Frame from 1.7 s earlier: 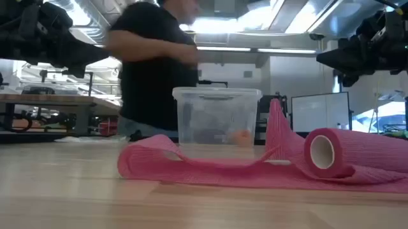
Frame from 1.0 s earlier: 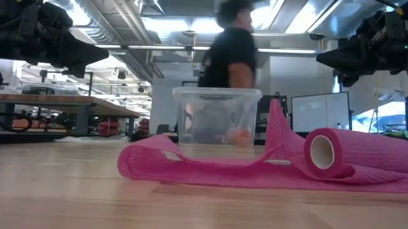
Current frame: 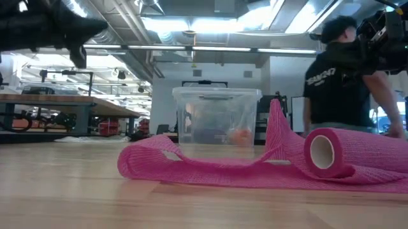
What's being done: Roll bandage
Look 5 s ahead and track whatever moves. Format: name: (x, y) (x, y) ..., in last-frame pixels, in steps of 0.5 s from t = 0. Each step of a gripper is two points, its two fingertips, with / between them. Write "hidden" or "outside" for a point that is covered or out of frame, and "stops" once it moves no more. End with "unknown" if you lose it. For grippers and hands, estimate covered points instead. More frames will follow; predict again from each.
pink bandage roll: (300, 161) (300, 161) (300, 161) (300, 161) (300, 161) (300, 161) (300, 161) (301, 148) (301, 117) (278, 118) (256, 119)
robot's left gripper: (109, 23)/(109, 22) outside outside outside outside outside outside outside outside (213, 24)/(213, 24) (227, 55)/(229, 47)
robot's right gripper: (317, 59)/(317, 59) (317, 53)/(317, 54) outside outside/(318, 3) (378, 89)/(342, 98) (392, 127)/(342, 129) outside/(351, 158) (396, 150)/(364, 149) (344, 74)/(330, 76) (279, 80)/(275, 79) (271, 79)/(268, 79)

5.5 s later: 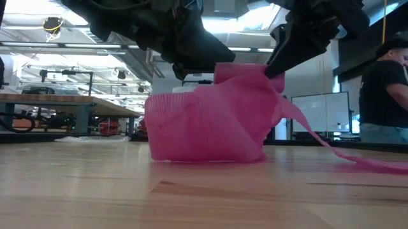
pink bandage roll: (233, 120) (230, 118) (231, 118) (232, 117) (243, 114) (243, 114) (243, 108) (247, 113) (253, 122) (234, 125) (223, 127)
robot's left gripper: (231, 69)/(233, 59) (230, 71)/(232, 62) (228, 72)/(229, 70) (227, 68)/(229, 65) (229, 63)/(231, 59) (229, 64)/(231, 60) (229, 60)/(231, 56) (180, 19)/(181, 14) (129, 45)/(131, 42) (98, 52)/(101, 50) (94, 55)/(97, 53)
robot's right gripper: (262, 77)/(260, 76) (255, 70)/(253, 70) (254, 68)/(252, 68) (317, 52)/(303, 57) (260, 60)/(260, 61) (252, 68)/(253, 65) (259, 75)/(259, 74) (338, 81)/(337, 81) (394, 109)/(392, 108) (337, 79)/(323, 79) (369, 117)/(348, 107)

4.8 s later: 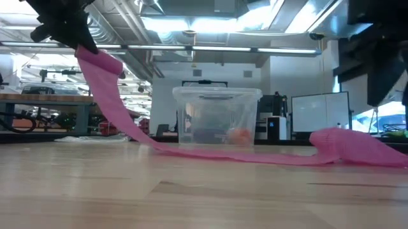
pink bandage roll: (222, 127) (223, 126) (234, 125) (251, 124) (220, 128) (237, 132) (249, 132) (207, 123) (219, 104) (246, 103) (255, 102)
robot's left gripper: (94, 55)/(97, 53) (94, 55)/(96, 53) (93, 55)/(96, 53) (93, 55)/(96, 53) (94, 55)/(96, 54) (91, 65)/(94, 64) (90, 65)/(93, 65) (124, 34)/(126, 32) outside outside outside
robot's right gripper: (405, 110)/(371, 107) (376, 140)/(353, 133) (390, 153)/(360, 151) outside outside (337, 117)/(324, 116) (342, 111)/(325, 113) (354, 82)/(334, 90) (327, 6)/(313, 20) outside outside

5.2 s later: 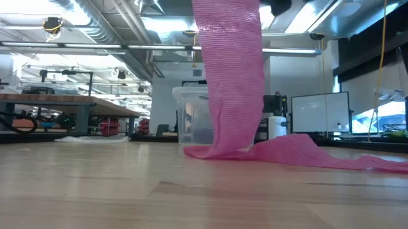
pink bandage roll: (254, 102) (254, 102) (254, 103) (278, 97) (302, 92) (292, 96) (282, 101) (264, 97) stops
robot's right gripper: outside outside/(239, 1) (241, 10)/(236, 14) outside outside outside outside outside outside outside outside

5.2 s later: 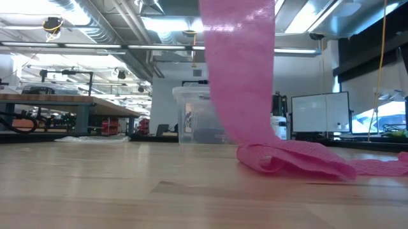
pink bandage roll: (265, 99) (277, 100) (290, 102) (302, 103) (301, 103) (301, 104) (300, 88) (331, 100) (307, 104) (313, 101) (309, 97)
robot's left gripper: outside outside outside outside outside outside outside outside outside outside (220, 20)/(224, 15)

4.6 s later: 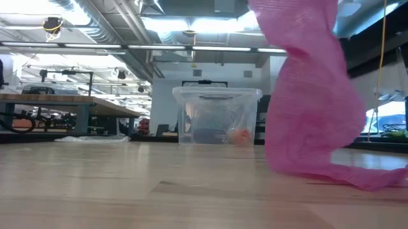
pink bandage roll: (314, 100) (309, 97) (305, 94) (275, 87) (243, 72) (238, 55) (231, 62) (240, 61) (227, 49) (201, 25) (155, 14)

